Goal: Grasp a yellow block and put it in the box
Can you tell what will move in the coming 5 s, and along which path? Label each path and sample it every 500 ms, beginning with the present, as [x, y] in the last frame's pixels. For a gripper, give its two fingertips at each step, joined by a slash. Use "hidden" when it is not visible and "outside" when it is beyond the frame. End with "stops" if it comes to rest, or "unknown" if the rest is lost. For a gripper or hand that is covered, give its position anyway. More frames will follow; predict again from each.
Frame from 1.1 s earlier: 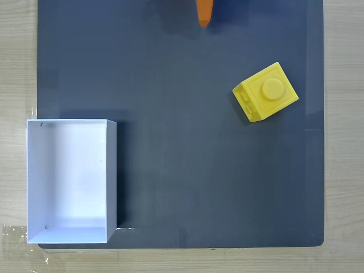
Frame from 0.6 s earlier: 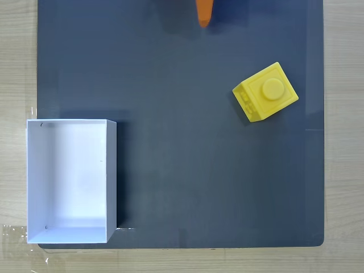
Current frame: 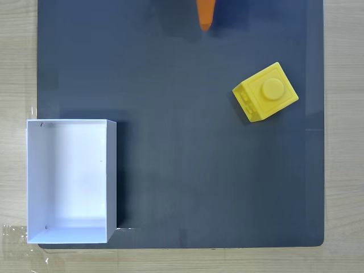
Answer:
yellow block: [265, 92] [265, 92] [265, 92] [265, 92] [265, 91] [201, 131] [95, 199] [46, 209] [52, 196] [62, 199] [69, 207]
gripper: [213, 32]/[213, 32] [237, 65]/[237, 65] [273, 60]/[250, 29] [262, 66]/[228, 20] [259, 80]/[232, 44] [267, 88]/[247, 64] [168, 175]/[160, 141] [50, 202]/[62, 169] [63, 189]/[73, 160] [77, 182]/[80, 152] [71, 185]/[77, 135]

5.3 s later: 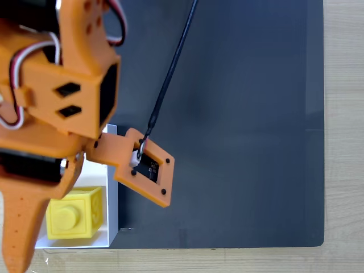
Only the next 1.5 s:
gripper: [63, 190]/[79, 139] [167, 29]/[167, 27] [196, 30]/[195, 28] [196, 32]/[196, 31]

